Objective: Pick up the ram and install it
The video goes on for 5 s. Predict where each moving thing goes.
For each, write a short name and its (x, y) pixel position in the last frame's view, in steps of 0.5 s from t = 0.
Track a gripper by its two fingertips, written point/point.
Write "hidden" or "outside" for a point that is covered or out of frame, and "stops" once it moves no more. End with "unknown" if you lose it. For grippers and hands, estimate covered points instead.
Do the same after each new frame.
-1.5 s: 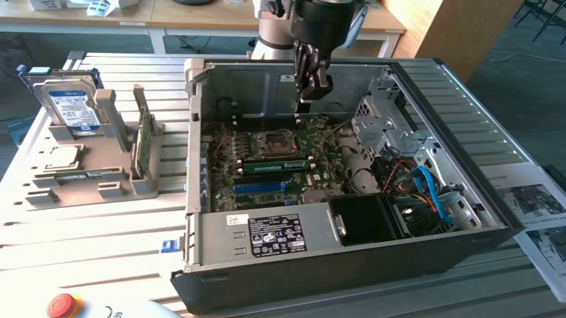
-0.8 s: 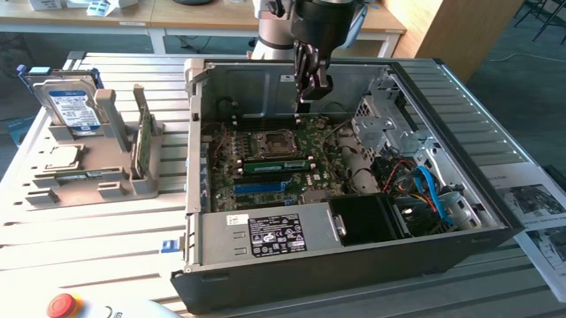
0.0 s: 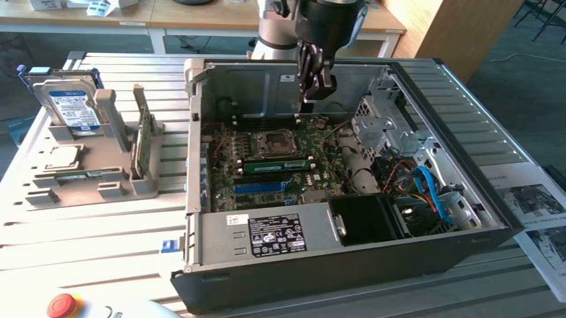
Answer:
gripper: (305, 109)/(305, 110) (310, 109)/(310, 109) (315, 109)/(315, 109) (320, 109)/(320, 109) (325, 109)/(325, 109) (326, 109)/(326, 109) (326, 109)/(326, 109) (326, 111)/(326, 111) (325, 113)/(325, 113) (325, 115)/(325, 115) (324, 117)/(324, 118)

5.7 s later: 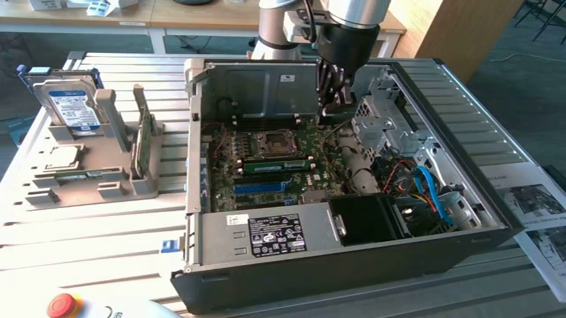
gripper: (323, 121)/(323, 121) (322, 123)/(322, 123) (322, 127)/(322, 127) (321, 129)/(321, 129) (320, 132)/(320, 132) (319, 136)/(319, 136) (318, 139)/(318, 139) (317, 142)/(317, 142) (317, 145)/(317, 145) (316, 147)/(316, 147) (315, 150)/(315, 150)

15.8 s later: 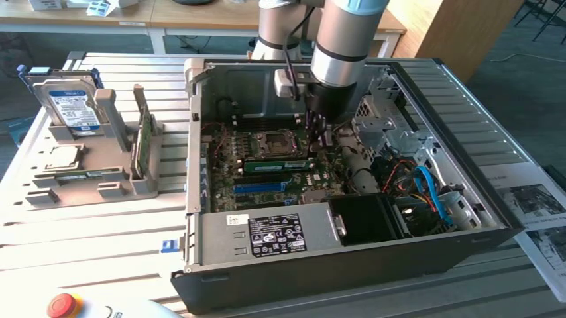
gripper: (312, 155)/(312, 155) (312, 153)/(312, 153) (313, 151)/(313, 151) (313, 150)/(313, 150) (313, 149)/(313, 149) (313, 149)/(313, 149) (313, 149)/(313, 149) (311, 149)/(311, 149) (308, 149)/(308, 149) (304, 150)/(304, 150) (300, 150)/(300, 150)

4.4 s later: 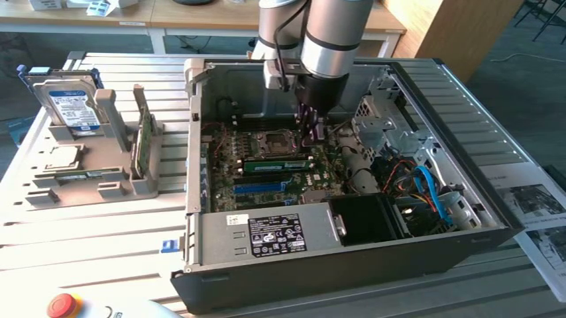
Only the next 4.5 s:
gripper: (305, 150)/(305, 150) (301, 150)/(301, 150) (297, 150)/(297, 150) (294, 150)/(294, 150) (289, 150)/(289, 150) (284, 151)/(284, 151) (279, 151)/(279, 151) (276, 151)/(276, 151) stops

